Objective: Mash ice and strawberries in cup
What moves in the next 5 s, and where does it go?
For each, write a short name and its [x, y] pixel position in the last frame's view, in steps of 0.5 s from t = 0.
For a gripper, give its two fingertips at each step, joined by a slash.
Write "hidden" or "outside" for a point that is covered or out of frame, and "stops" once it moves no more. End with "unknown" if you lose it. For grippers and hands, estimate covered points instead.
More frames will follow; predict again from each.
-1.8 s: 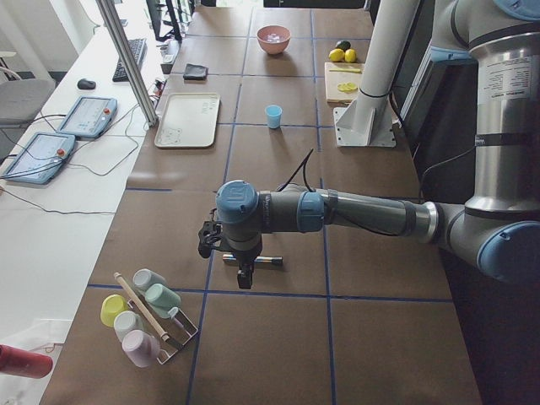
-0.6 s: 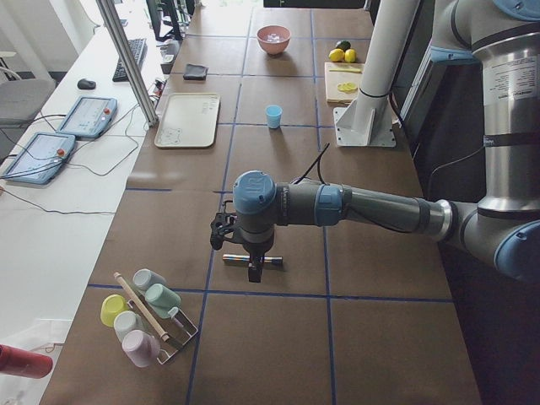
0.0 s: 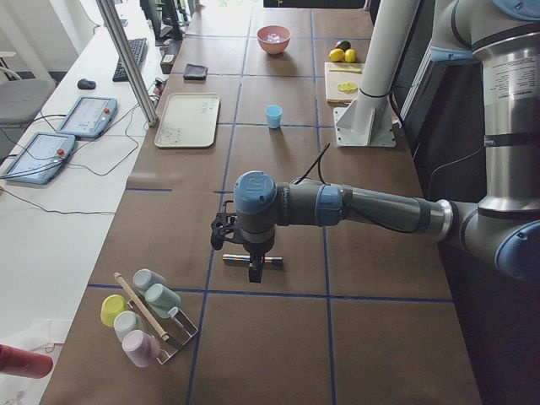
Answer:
robot's right gripper: [279, 8]/[277, 2] [275, 16]/[275, 10] [272, 27]/[276, 21] [273, 37]/[278, 31] [275, 42]/[280, 35] [274, 43]/[279, 36] [274, 43]/[279, 37] [274, 43]/[278, 39] [274, 42]/[276, 39] [271, 35]/[272, 33] [267, 45]/[269, 44]

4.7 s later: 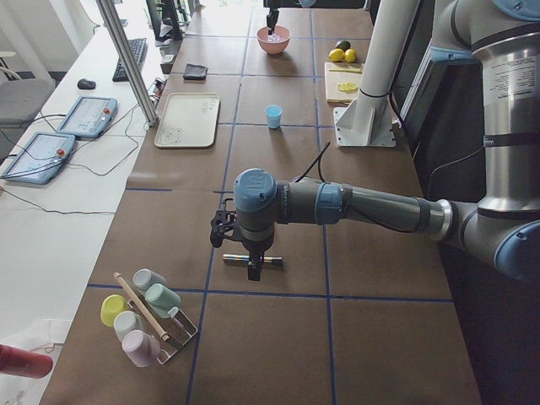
clear ice cube: [270, 34] [272, 57] [274, 80] [275, 99] hidden hidden hidden hidden hidden hidden hidden
robot's left gripper: [257, 276]/[262, 246] [257, 274]/[261, 244] [256, 272]/[261, 242] [256, 269]/[261, 239] [255, 269]/[261, 239] [256, 269]/[261, 239] [255, 268]/[260, 238] [255, 266]/[260, 236] [255, 263]/[260, 233] stops
robot's right gripper: [268, 36]/[270, 35] [269, 57]/[271, 56] [270, 89]/[273, 87] [273, 103]/[276, 101] [272, 106]/[276, 103] [268, 101]/[277, 96] [265, 65]/[271, 59] [272, 36]/[273, 30] [277, 33]/[276, 26] [276, 37]/[274, 29] [273, 39]/[272, 32]

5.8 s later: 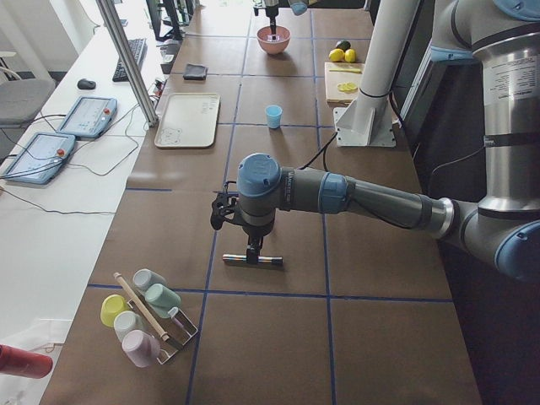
clear ice cube: [274, 38] [274, 37] [274, 36] [276, 48] [277, 60] [277, 73] [276, 86] [275, 98] [274, 105] hidden hidden
robot's right gripper: [273, 40]/[272, 35] [273, 40]/[272, 38] [273, 38]/[273, 36] [276, 37]/[276, 35] [273, 54]/[274, 53] [278, 86]/[280, 85] [274, 104]/[276, 103] [273, 107]/[276, 105] [271, 106]/[278, 101] [264, 86]/[272, 81] [268, 56]/[271, 51]

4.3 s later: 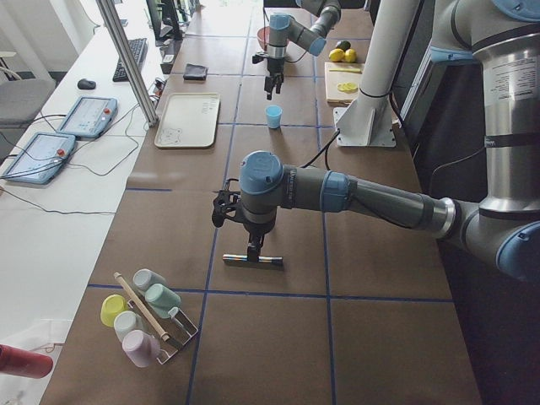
robot's right gripper: [267, 99]/[275, 93] [265, 66]/[270, 60] [273, 45]/[272, 38] [274, 31]/[269, 24] [272, 32]/[267, 25] [269, 35]/[266, 28] [270, 37]/[268, 31] [271, 39]/[269, 33] [272, 42]/[270, 36] [270, 41]/[269, 39] [268, 36]/[267, 34]

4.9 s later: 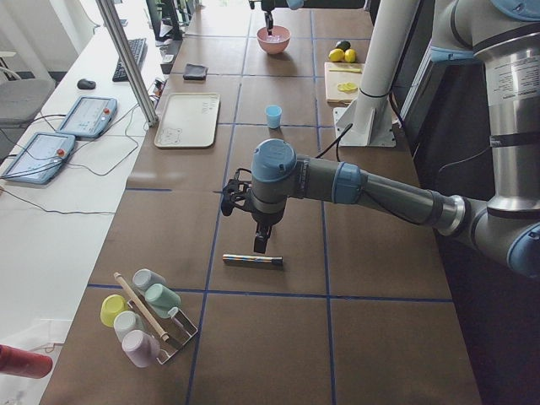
clear ice cube: [270, 33] [272, 57] [273, 81] [274, 93] hidden hidden hidden hidden hidden hidden hidden
robot's left gripper: [261, 249]/[268, 220] [261, 249]/[268, 220] [261, 249]/[268, 220] [261, 249]/[268, 220] [261, 247]/[268, 218] [261, 246]/[268, 217] [261, 233]/[267, 206] [263, 221]/[267, 198] [265, 220]/[268, 199] [266, 223]/[268, 204] [268, 227]/[269, 208]
robot's right gripper: [268, 37]/[268, 35] [266, 53]/[266, 51] [273, 85]/[274, 84] [272, 100]/[273, 99] [272, 104]/[273, 102] [271, 105]/[274, 100] [266, 91]/[270, 84] [262, 63]/[265, 57] [264, 50]/[266, 44] [267, 45]/[268, 39] [267, 45]/[268, 39]

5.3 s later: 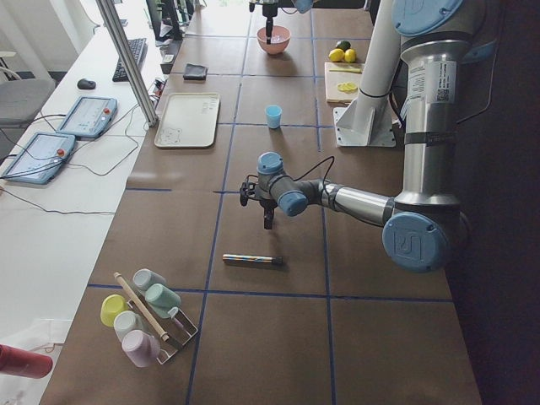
robot's left gripper: [269, 228]/[270, 210] [270, 224]/[271, 211] [264, 200]/[264, 193] [264, 141]/[264, 134] [277, 110]/[276, 104] [276, 108]/[275, 102] [275, 111]/[273, 101] [265, 126]/[263, 107] [242, 190]/[248, 169] [225, 258]/[235, 235] [224, 269]/[229, 245]
robot's right gripper: [267, 45]/[268, 39] [267, 45]/[268, 39] [267, 45]/[268, 39] [267, 44]/[268, 39] [267, 44]/[268, 39] [266, 44]/[267, 39] [266, 44]/[267, 39] [266, 43]/[267, 37] [266, 38]/[268, 32] [266, 33]/[268, 27] [265, 31]/[268, 25]

